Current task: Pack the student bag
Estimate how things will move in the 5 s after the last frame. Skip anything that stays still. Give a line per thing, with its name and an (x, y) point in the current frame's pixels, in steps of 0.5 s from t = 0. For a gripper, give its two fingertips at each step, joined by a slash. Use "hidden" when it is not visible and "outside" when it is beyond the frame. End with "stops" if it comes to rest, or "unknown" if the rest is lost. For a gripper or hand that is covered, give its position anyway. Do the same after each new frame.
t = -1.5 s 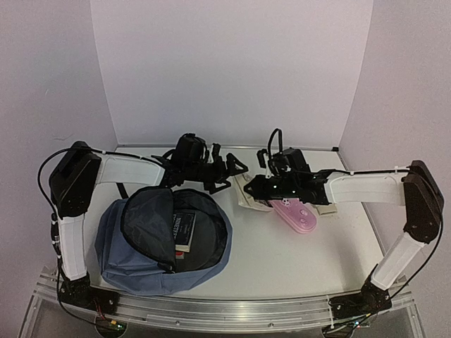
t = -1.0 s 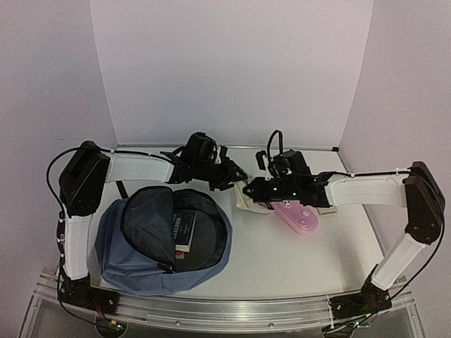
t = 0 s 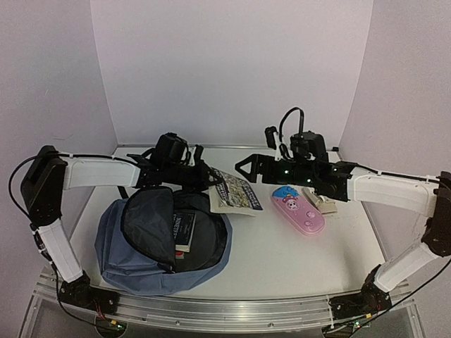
purple paperback book: (233, 193) (229, 177) (224, 162) (227, 160) (230, 159) (233, 160) (246, 171) (254, 178) (254, 179) (241, 188) (218, 203)
left gripper: (223, 180)/(219, 183) (208, 165)/(205, 168) (193, 151)/(190, 153) (195, 149)/(192, 152) (197, 148)/(195, 150) (195, 151)/(186, 159) (163, 176)/(145, 192) (141, 203)/(122, 221) (139, 215)/(130, 223) (139, 209)/(135, 211) (140, 196)/(136, 198)
right gripper: (235, 166)/(249, 177) (248, 155)/(257, 167) (260, 144)/(266, 156) (257, 148)/(262, 156) (253, 152)/(258, 156) (252, 155)/(255, 157) (258, 165)/(262, 167) (264, 172)/(267, 174) (264, 172)/(268, 174) (251, 180)/(255, 182) (230, 194)/(233, 196)

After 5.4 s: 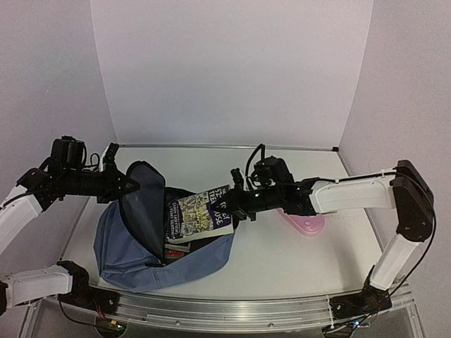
purple paperback book: (199, 215) (185, 221) (174, 225) (171, 224) (171, 224) (173, 228) (172, 228) (164, 227) (158, 227) stops
left gripper: (140, 186)/(137, 188) (140, 186)/(137, 188) (140, 186)/(138, 188) (141, 185)/(138, 187) (141, 185)/(138, 187) (140, 185)/(137, 187) (140, 185)/(137, 187) (139, 185)/(137, 187) (137, 187)/(135, 189) (128, 211)/(123, 214) (116, 187)/(101, 207)
right gripper: (213, 205)/(216, 208) (196, 210)/(199, 213) (183, 214)/(187, 218) (179, 211)/(190, 221) (189, 203)/(200, 217) (187, 207)/(198, 220) (187, 211)/(197, 223) (176, 211)/(188, 223) (171, 210)/(183, 223) (197, 179)/(209, 189) (269, 178)/(286, 188)

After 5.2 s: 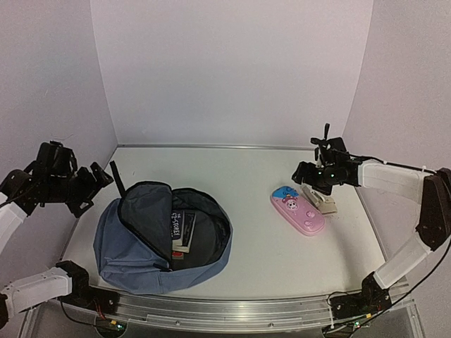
pink and blue pencil case: (297, 210) (295, 212) (289, 217) (278, 225) (278, 225) (279, 225) (279, 224) (277, 224) (274, 212) (266, 199) (253, 198)
left gripper: (113, 180)/(93, 204) (129, 165)/(112, 186) (160, 158)/(142, 174) (228, 172)/(206, 182) (267, 195)/(242, 206) (274, 214)/(253, 223) (273, 222)/(258, 228) (271, 224)/(261, 228) (266, 206)/(251, 212) (258, 182)/(237, 189) (247, 176)/(229, 181)
right gripper: (292, 177)/(312, 188) (288, 190)/(308, 198) (282, 199)/(302, 205) (276, 199)/(296, 208) (283, 207)/(301, 217) (279, 214)/(297, 223) (278, 217)/(294, 224) (278, 219)/(292, 225) (279, 209)/(291, 215) (273, 195)/(283, 201) (262, 193)/(272, 197)

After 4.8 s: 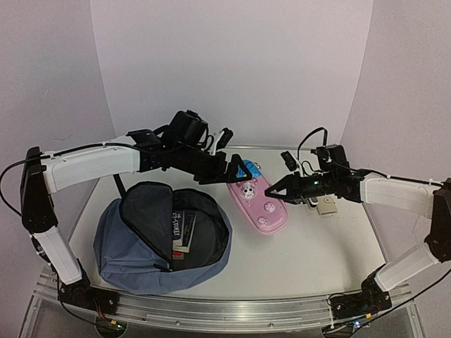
pink and blue pencil case: (256, 197) (249, 199) (241, 201) (237, 199) (224, 186) (222, 153) (229, 148) (232, 143) (234, 152) (239, 164) (240, 169)
left gripper: (252, 176)/(232, 181) (243, 176)/(225, 181) (234, 177)/(219, 180) (231, 181)/(224, 184) (216, 172)/(212, 174) (207, 142)/(203, 145) (212, 138)/(209, 141) (214, 133)/(211, 137) (197, 143)/(183, 158) (144, 172)/(124, 191) (135, 200)/(119, 218)
right gripper: (265, 193)/(276, 197) (258, 194)/(268, 197) (252, 195)/(261, 197) (247, 192)/(257, 194) (248, 171)/(256, 177) (255, 149)/(264, 160) (254, 145)/(260, 152) (254, 146)/(258, 149) (253, 152)/(257, 154) (256, 162)/(259, 164) (256, 166)/(259, 168)

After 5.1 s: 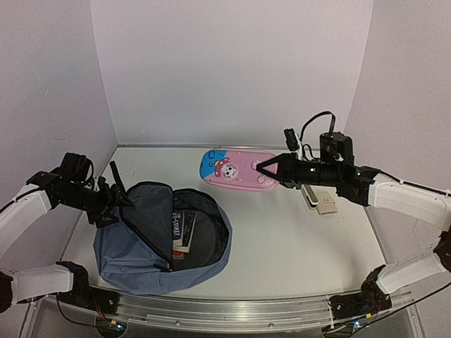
pink and blue pencil case: (240, 170) (235, 175) (214, 208) (195, 207) (156, 213) (157, 216) (159, 218) (159, 218) (146, 216) (136, 216) (136, 216)
blue backpack: (161, 239) (161, 238) (161, 232) (161, 231) (161, 230) stops
left gripper: (134, 204)/(118, 221) (129, 208)/(126, 210) (124, 184)/(121, 186) (126, 181)/(123, 183) (128, 177)/(125, 179) (128, 176)/(125, 178) (128, 176)/(125, 178) (128, 175)/(125, 178) (129, 174)/(127, 176) (131, 173)/(128, 175) (139, 173)/(136, 175)
right gripper: (256, 167)/(259, 169) (252, 171)/(256, 173) (226, 201)/(230, 204) (205, 201)/(209, 203) (167, 207)/(171, 209) (169, 208)/(180, 215) (176, 207)/(189, 214) (176, 213)/(189, 220) (165, 213)/(178, 219) (157, 213)/(168, 220) (191, 170)/(202, 180)

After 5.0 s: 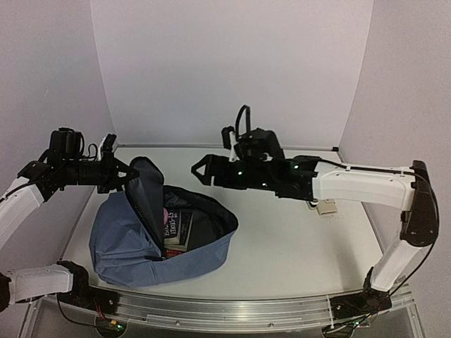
blue backpack: (159, 227) (159, 239) (159, 239) (159, 239) (159, 239) (159, 239) (159, 239) (159, 238) (160, 236) (161, 231) (162, 229)
left gripper: (139, 173)/(136, 175) (194, 187)/(190, 189) (225, 204)/(213, 207) (202, 179)/(183, 186) (165, 189)/(147, 199) (157, 208)/(147, 213) (156, 209)/(151, 212) (156, 209)/(152, 212) (155, 207)/(151, 210) (153, 202)/(149, 205) (154, 195)/(132, 205)
right gripper: (191, 170)/(202, 180) (231, 180)/(239, 192) (242, 173)/(248, 187) (226, 188)/(239, 199) (167, 242)/(178, 254) (147, 277)/(157, 279) (136, 288)/(152, 283) (135, 295)/(148, 288) (149, 288)/(155, 283) (168, 267)/(172, 267) (179, 251)/(183, 252)

